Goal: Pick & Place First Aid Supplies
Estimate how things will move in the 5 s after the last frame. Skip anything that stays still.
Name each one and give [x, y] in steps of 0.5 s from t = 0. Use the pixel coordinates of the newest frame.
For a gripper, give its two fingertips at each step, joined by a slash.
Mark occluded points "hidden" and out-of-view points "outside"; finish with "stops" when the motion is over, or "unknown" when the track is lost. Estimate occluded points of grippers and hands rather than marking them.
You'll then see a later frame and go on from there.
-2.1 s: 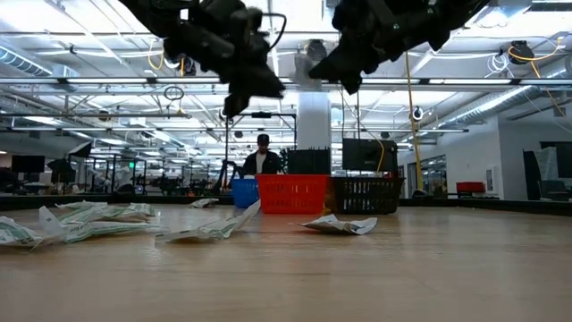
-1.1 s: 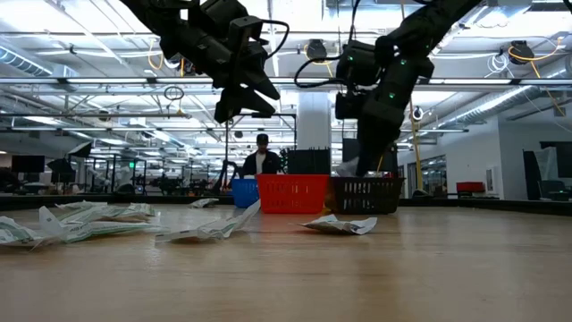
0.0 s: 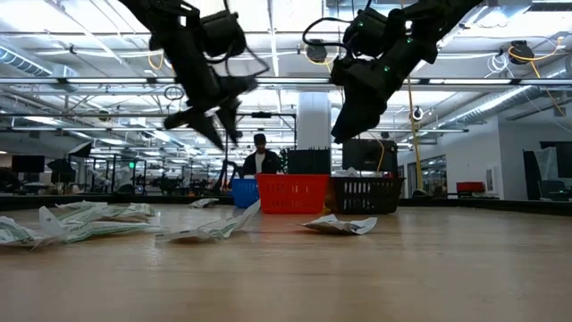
small white packet: [203, 203] [203, 203] [203, 203] [203, 203] [203, 202] [210, 157] [232, 106] [260, 78] [270, 66] [285, 69] [307, 102]
robot's left gripper: [229, 151]/[240, 146] [186, 166]/[207, 162] [200, 173]/[219, 168] [192, 209]/[211, 208] [193, 215]/[198, 215] [208, 170]/[209, 169] [233, 119]/[233, 119] [270, 88]/[270, 87] [281, 69]/[281, 69] [283, 66]/[283, 66] [271, 83]/[272, 74]
robot's right gripper: [333, 129]/[337, 137] [334, 129]/[335, 135] [336, 130]/[334, 134] [336, 130]/[334, 134] [334, 124]/[331, 130] [329, 120]/[327, 126] [310, 87]/[309, 100] [289, 57]/[290, 71] [281, 45]/[283, 57] [282, 48]/[282, 51] [295, 76]/[295, 76]

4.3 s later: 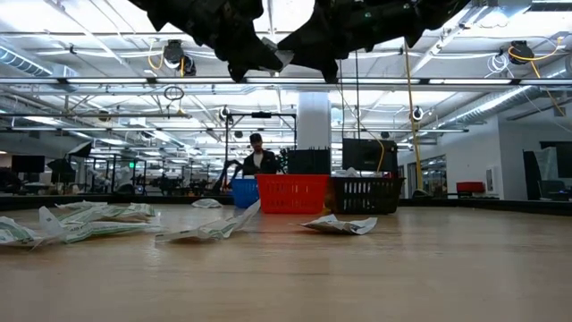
small white packet: [276, 55] [299, 89] [321, 122] [343, 155] [347, 174] stops
robot's left gripper: [283, 66]/[283, 66] [282, 67]/[283, 65] [264, 90]/[266, 76] [263, 92]/[265, 79] [246, 118]/[257, 108] [187, 148]/[217, 135] [189, 165]/[217, 155] [205, 184]/[230, 176] [192, 188]/[215, 187] [189, 205]/[214, 205] [202, 206]/[205, 206]
robot's right gripper: [281, 44]/[283, 55] [285, 54]/[285, 54] [322, 117]/[322, 117] [348, 140]/[348, 140] [348, 140]/[350, 140] [344, 139]/[347, 138] [344, 139]/[344, 136] stops

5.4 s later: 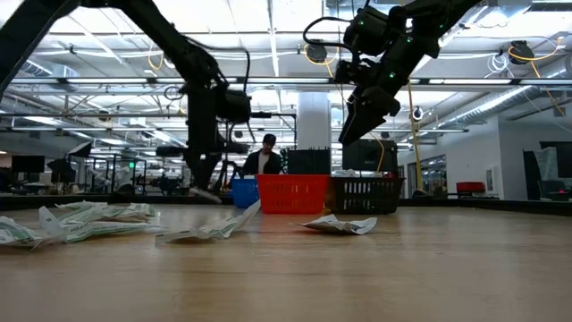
small white packet: [206, 195] [210, 142] [249, 113] [276, 91] [286, 81] [303, 98] [325, 132] [346, 167] [350, 174] stops
robot's left gripper: [203, 193]/[203, 193] [217, 141]/[217, 141] [244, 116]/[244, 116] [290, 72]/[290, 72] [297, 63]/[297, 63] [279, 82]/[283, 75] [272, 83]/[277, 71] [272, 83]/[277, 71] [265, 88]/[270, 76] [214, 114]/[219, 105] [180, 122]/[185, 116]
robot's right gripper: [344, 138]/[342, 136] [338, 134]/[342, 135] [296, 83]/[303, 97] [289, 71]/[297, 88] [292, 76]/[293, 77] [309, 97]/[309, 98] [352, 146]/[352, 146] [351, 150]/[353, 149] [348, 124]/[348, 131] [350, 108]/[358, 118] [337, 118]/[342, 130]

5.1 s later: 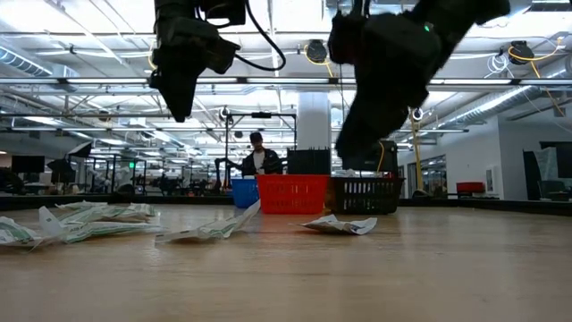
crumpled white packet: [339, 224] [339, 224] [339, 224] [335, 224] [338, 219] [346, 199] [348, 168] [354, 156] [350, 174] stops
robot's left gripper: [180, 122]/[185, 116] [182, 122]/[187, 116] [181, 121]/[185, 115] [180, 121]/[184, 115] [180, 121]/[184, 115] [184, 121]/[188, 115] [187, 121]/[192, 114] [195, 119]/[201, 113] [198, 119]/[204, 112] [227, 112]/[234, 103] [227, 112]/[233, 104]
robot's right gripper: [340, 133]/[344, 143] [371, 195]/[372, 199] [335, 184]/[346, 192] [339, 198]/[351, 204] [338, 217]/[343, 217] [351, 161]/[351, 161] [351, 128]/[351, 129] [354, 149]/[354, 149] [362, 159]/[365, 158] [328, 121]/[336, 128] [400, 110]/[407, 118]

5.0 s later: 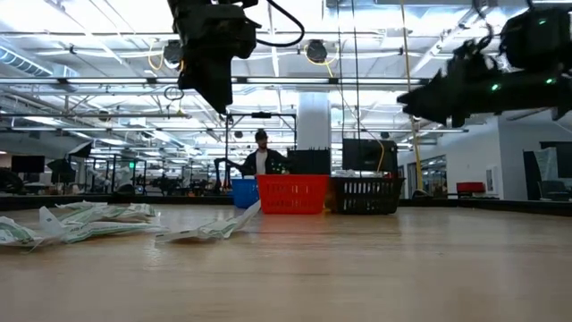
robot's left gripper: [227, 112]/[233, 104] [228, 112]/[234, 104] [232, 110]/[239, 102] [235, 106]/[241, 95] [253, 99]/[261, 87] [211, 101]/[225, 88] [127, 109]/[146, 107] [3, 114]/[44, 120] outside outside outside
robot's right gripper: [400, 110]/[407, 118] [413, 126]/[421, 133] [422, 121]/[423, 131] [432, 119]/[432, 129] [430, 109]/[429, 119] stops

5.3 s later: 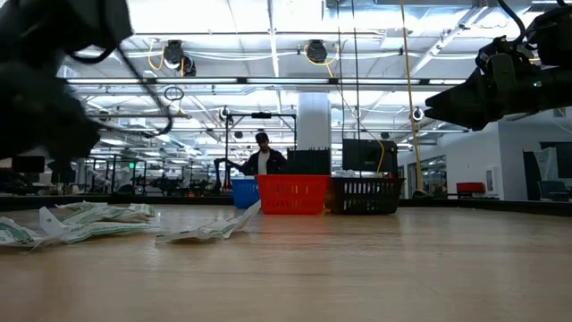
paper-wrapped bandage: hidden [5, 144] [36, 123] [129, 129] [222, 142] [272, 161] [285, 173] hidden hidden hidden hidden
robot's left gripper: outside outside [23, 120]/[23, 120] [133, 132]/[133, 132] [233, 139]/[233, 139] [283, 161]/[283, 161] [297, 174]/[297, 174] [285, 178]/[306, 171] [270, 167]/[300, 158] [249, 157]/[276, 151] [199, 164]/[231, 161]

